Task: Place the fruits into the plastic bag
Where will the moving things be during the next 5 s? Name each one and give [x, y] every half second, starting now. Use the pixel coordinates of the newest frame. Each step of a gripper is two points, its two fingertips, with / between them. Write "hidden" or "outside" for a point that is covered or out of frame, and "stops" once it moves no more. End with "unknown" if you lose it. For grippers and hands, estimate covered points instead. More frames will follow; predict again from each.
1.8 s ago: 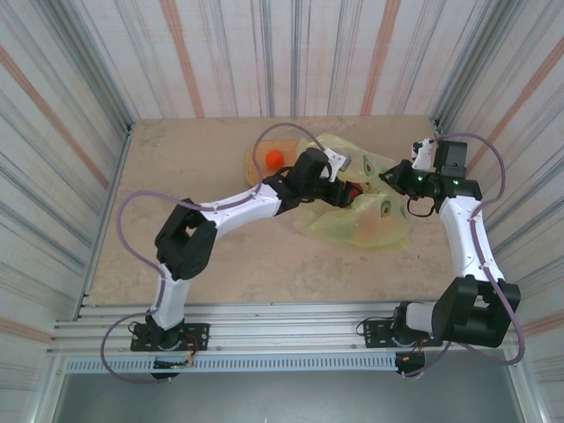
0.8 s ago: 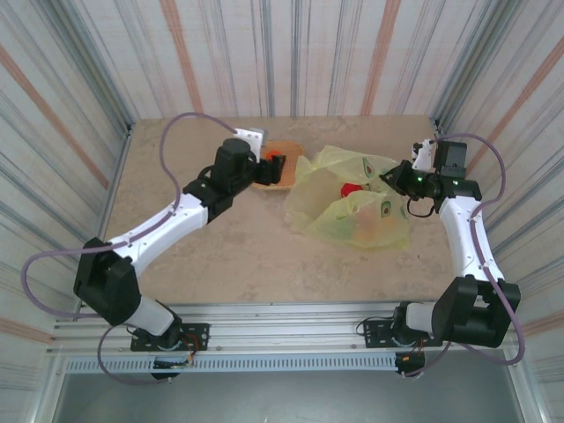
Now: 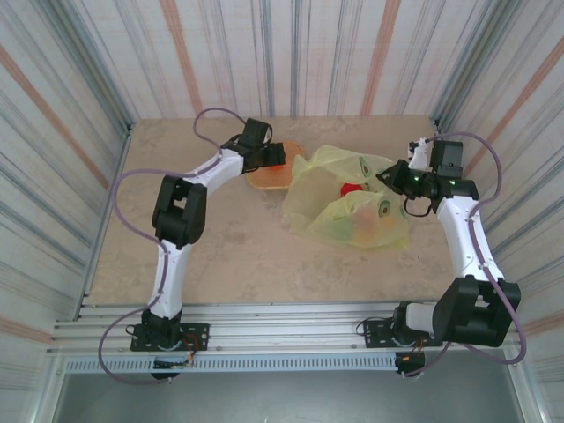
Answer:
orange: [275, 160] [275, 160] hidden hidden hidden [333, 186] [354, 194] [358, 210] [357, 216] stops
robot's left gripper: [260, 159]/[283, 155] [267, 163]/[285, 159] [270, 162]/[284, 159] [257, 156]/[272, 153] [279, 191]/[294, 194] [325, 174]/[340, 178] [357, 199]/[373, 207] [367, 204]/[385, 212] [351, 196]/[369, 203] [323, 199]/[339, 211] [272, 208]/[294, 214]

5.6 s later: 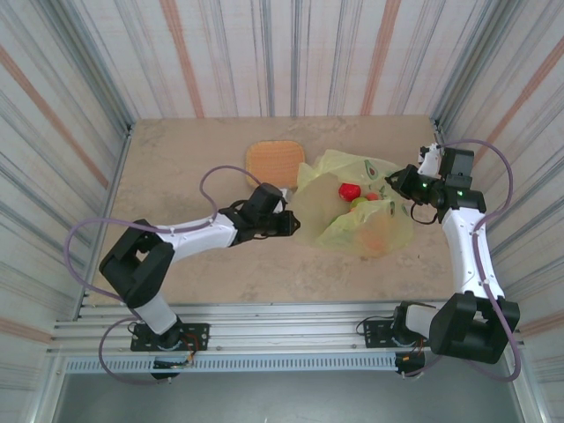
orange: [358, 216] [360, 218] [358, 212] [355, 204] [353, 200] stops
yellow-green plastic bag: [354, 203] [356, 175] [357, 166] [359, 161] [358, 160] [353, 163] [349, 166] stops
red apple: [350, 191] [337, 180] [336, 174] [339, 169] stops
yellow-green round fruit: [360, 206] [341, 198] [340, 192] [343, 187] stops
bright green fruit: [340, 226] [336, 213] [336, 205] [337, 198] [336, 193] [333, 192] [329, 191] stops
red-yellow peach: [372, 200] [352, 191] [352, 188] [357, 186] [361, 185] stops
robot's left gripper: [295, 225]/[299, 224] [324, 191]/[324, 191] [338, 184]/[338, 184] [339, 162]/[339, 162] [329, 154]/[329, 154] [318, 160]/[328, 159] [278, 150]/[299, 153] [202, 176]/[234, 177] [168, 198]/[201, 195] [173, 199]/[204, 199] [170, 201]/[200, 201]
robot's right gripper: [386, 178]/[386, 178] [395, 163]/[395, 163] [388, 171]/[388, 171] [385, 175]/[385, 176] [385, 167]/[385, 168] [379, 161]/[387, 167] [395, 141]/[417, 153] [413, 172]/[444, 188] [410, 201]/[441, 217] [400, 202]/[429, 214] [392, 195]/[421, 204]

